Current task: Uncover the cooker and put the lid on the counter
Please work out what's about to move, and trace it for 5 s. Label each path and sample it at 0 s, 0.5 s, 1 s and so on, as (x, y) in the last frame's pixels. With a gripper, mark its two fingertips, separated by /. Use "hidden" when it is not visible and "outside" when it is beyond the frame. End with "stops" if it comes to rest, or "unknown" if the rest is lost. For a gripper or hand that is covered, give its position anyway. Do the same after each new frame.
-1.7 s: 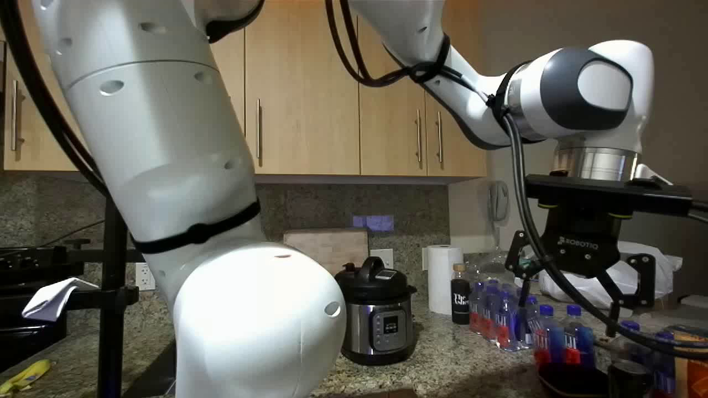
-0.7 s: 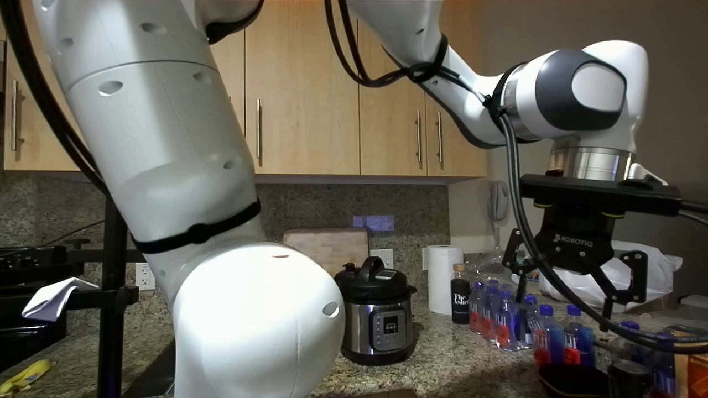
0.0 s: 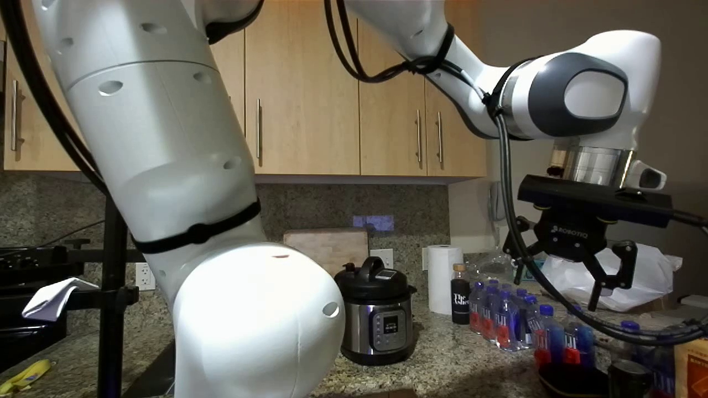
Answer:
gripper: (588, 308)/(521, 285) (590, 308)/(521, 287) (572, 303)/(509, 282) (518, 281)/(469, 263) (463, 258)/(425, 245) (449, 255)/(412, 243) (439, 247)/(405, 236) (405, 237)/(377, 225) (388, 257)/(364, 243) (381, 265)/(358, 251) (373, 259)/(351, 244)

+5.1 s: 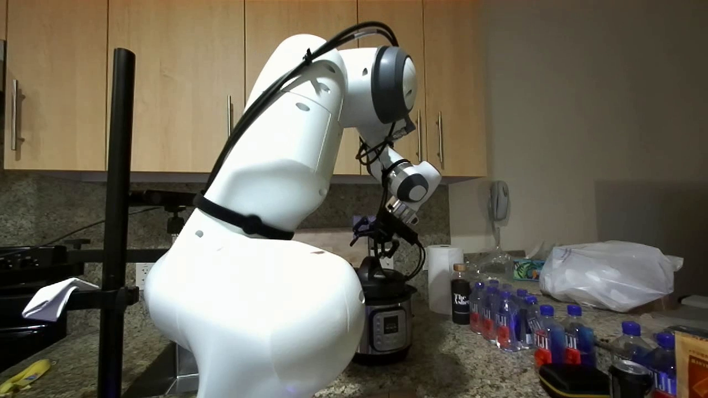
black cooker lid: (373, 281) (373, 281) (373, 281) (373, 281) (373, 281) (376, 273) (379, 266) (383, 258) (400, 256) (423, 264) (442, 275)
gripper: (373, 261)/(352, 245) (375, 274)/(355, 258) (368, 270)/(359, 262) (357, 267)/(357, 266) (358, 267)/(357, 266) (359, 265)/(358, 264) (363, 254)/(362, 253) (371, 244)/(370, 243) (387, 240)/(386, 239) (408, 245)/(407, 244) (426, 255)/(425, 254)

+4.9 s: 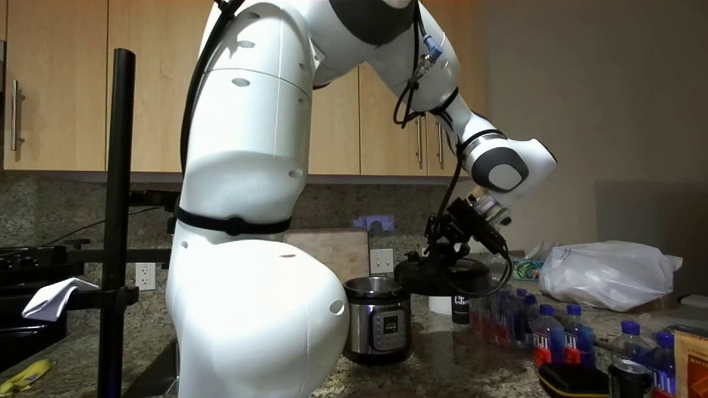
black cooker lid: (441, 274) (444, 278) (476, 301) (505, 325) (519, 345) (530, 365) (541, 385) (549, 396) hidden hidden hidden
gripper: (425, 254)/(424, 253) (426, 256)/(425, 255) (451, 279)/(450, 278) (478, 297)/(477, 296) (491, 312)/(490, 311) (503, 335)/(502, 334) (513, 363)/(512, 361) (528, 383)/(526, 381) (534, 389)/(533, 387) stops

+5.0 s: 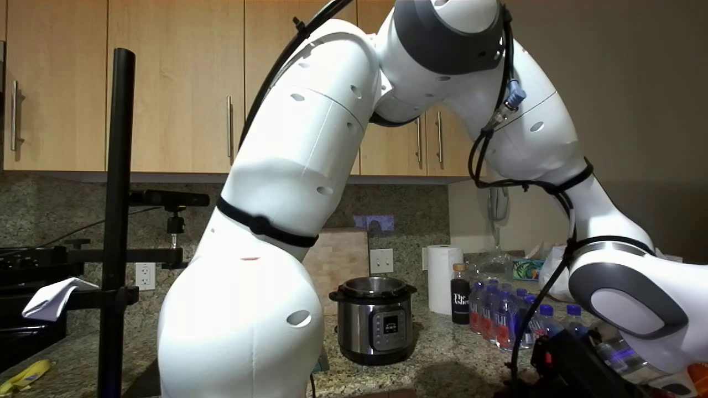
black cooker lid: hidden hidden (556, 389) (563, 375) (567, 386) hidden hidden hidden hidden hidden hidden
gripper: (535, 389)/(533, 387) (534, 396)/(533, 394) (531, 389)/(530, 387) (532, 349)/(531, 347) (536, 368)/(535, 366) (540, 375)/(539, 373) outside outside outside/(544, 380) outside/(551, 370) outside/(560, 374)

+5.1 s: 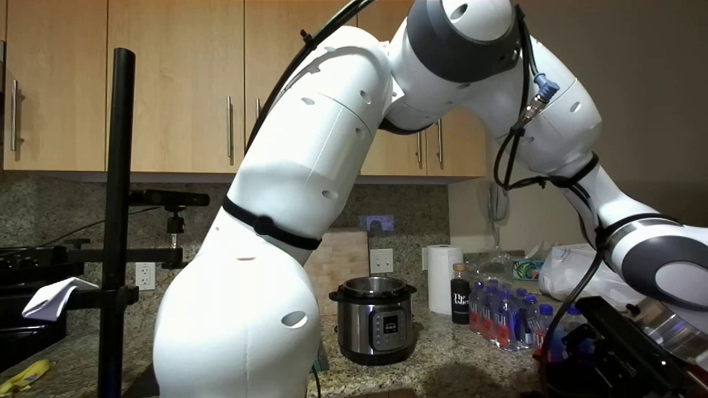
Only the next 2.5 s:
gripper: outside/(562, 373) (594, 380)/(548, 338) (541, 331)/(502, 310) (493, 310)/(464, 303) (481, 302)/(454, 297) (487, 305)/(459, 297)

